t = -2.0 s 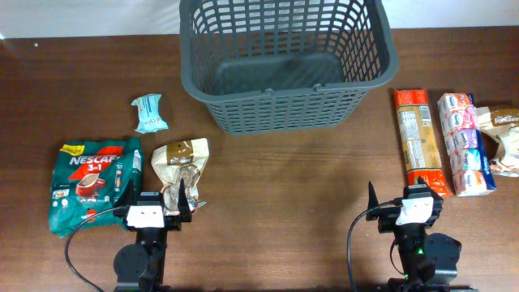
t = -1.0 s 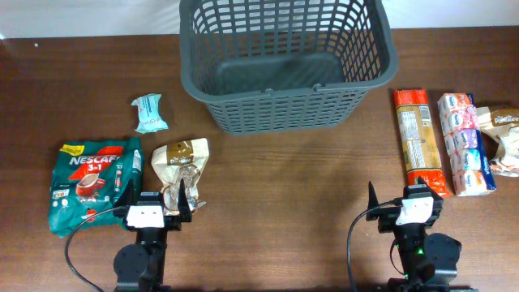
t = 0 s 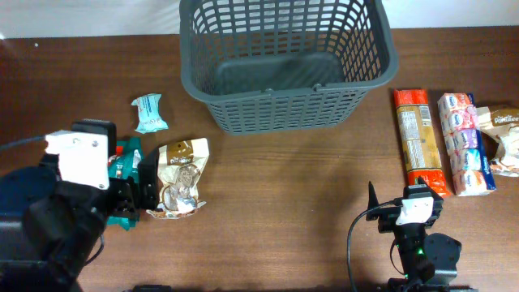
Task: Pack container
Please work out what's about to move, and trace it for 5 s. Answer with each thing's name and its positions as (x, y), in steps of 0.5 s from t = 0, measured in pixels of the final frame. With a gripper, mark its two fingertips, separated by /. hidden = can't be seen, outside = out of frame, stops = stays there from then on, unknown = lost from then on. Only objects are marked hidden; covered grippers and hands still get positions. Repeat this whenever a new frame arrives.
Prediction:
green Nescafe bag: (96, 186) (96, 186) (96, 186) (96, 186) (95, 186) (95, 178) (98, 154) (158, 105) (233, 49) (304, 4) (301, 44)
robot's left gripper: (93, 143)/(156, 150) (75, 173)/(133, 168) (90, 167)/(133, 161) (102, 180)/(143, 181) (97, 195)/(137, 192) (110, 201)/(111, 201) (120, 181)/(121, 181) (102, 126)/(104, 126) (123, 16)/(125, 17) (274, 7)/(274, 8) (283, 54)/(284, 55)

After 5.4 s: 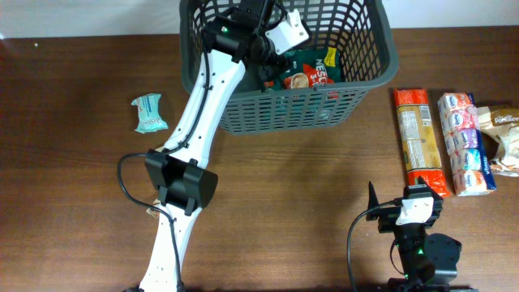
beige and brown pouch: (178, 178) (178, 178) (178, 178) (178, 178) (179, 179) (180, 179) (181, 173) (179, 172) (122, 127) (135, 61) (217, 43)
robot's left gripper: (278, 47)/(289, 67) (173, 19)/(210, 34) (93, 57)/(134, 57) (148, 149)/(187, 153) (165, 184)/(200, 183) (171, 192)/(201, 188) (185, 183)/(188, 183) (184, 181)/(184, 181) (125, 141)/(125, 141) (128, 58)/(128, 58) (233, 32)/(233, 32)

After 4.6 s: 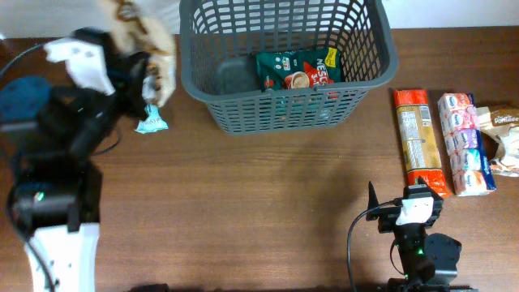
beige and brown pouch: (142, 47) (236, 42) (271, 50) (275, 62) (247, 74) stops
small light teal packet: (149, 113) (149, 113) (149, 113) hidden (149, 113) (149, 113) (150, 112) (151, 110) (152, 109) (148, 91) (137, 48)
robot's left gripper: (147, 49)/(147, 49) (248, 32)/(248, 32) (267, 61)/(270, 63) (239, 21)/(262, 35) (117, 29)/(161, 40) (88, 88)/(126, 88) (127, 123)/(154, 116) (136, 119)/(160, 113) (148, 113)/(157, 111) (152, 114)/(157, 113) (121, 70)/(127, 69)

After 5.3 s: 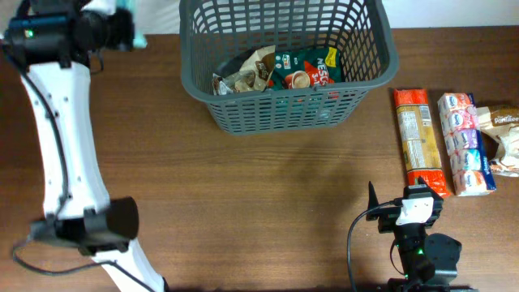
small light teal packet: (130, 23) hidden (310, 32) (309, 50) (308, 68) stops
robot's left gripper: (130, 12)/(136, 13) (250, 3)/(253, 9) (295, 38)/(296, 42) (286, 32)/(303, 68) (106, 14)/(171, 44) (17, 53)/(86, 55) stops
robot's right gripper: (372, 183)/(416, 178) (372, 183)/(416, 178) (372, 183)/(416, 178) (372, 183)/(416, 178) (372, 183)/(416, 178) (372, 183)/(416, 178) (366, 184)/(410, 177) (382, 161)/(431, 152) (415, 103)/(464, 105) (413, 128)/(452, 132) (400, 144)/(435, 148)

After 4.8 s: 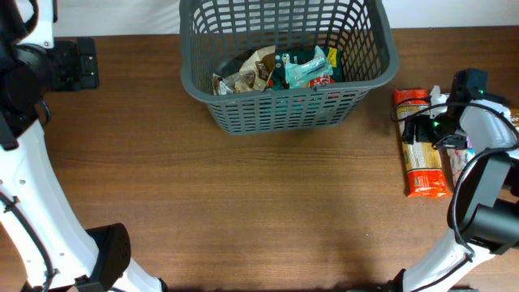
orange spaghetti pack: (420, 143) (427, 128) (457, 67) (382, 28) (288, 47) (285, 75) stops
multicolour tissue multipack: (465, 144) (465, 144) (465, 144) (465, 144) (465, 144) (465, 144) (465, 144) (465, 144) (465, 144) (460, 137) (437, 94)
robot's right gripper: (403, 139)/(439, 142) (418, 144)/(420, 144) (453, 66)/(456, 67) (346, 23)/(349, 18) (293, 55)/(294, 50) (313, 1)/outside outside (508, 91)/outside (458, 138)/(493, 143) (448, 150)/(460, 152) (468, 73)/(473, 75)

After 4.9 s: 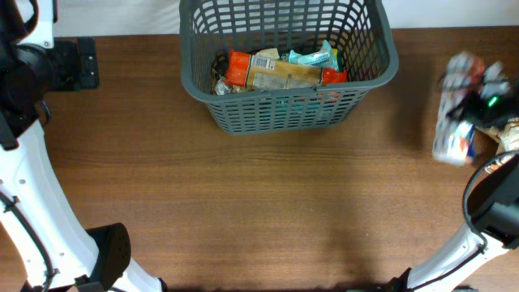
multicolour tissue multipack: (460, 109) (347, 31) (295, 53) (272, 59) stops
beige and brown pouch: (503, 140) (503, 140) (503, 140) (503, 140) (503, 140) (503, 140) (503, 140) (503, 140) (504, 139) (509, 96) (515, 34)
robot's right gripper: (454, 106)/(459, 109) (332, 26)/(338, 19) (286, 42)/(287, 35) (285, 43)/(299, 22) (489, 17)/outside outside (494, 123)/outside (494, 141)/outside (499, 150)/(507, 150) (494, 126)/(494, 126) outside

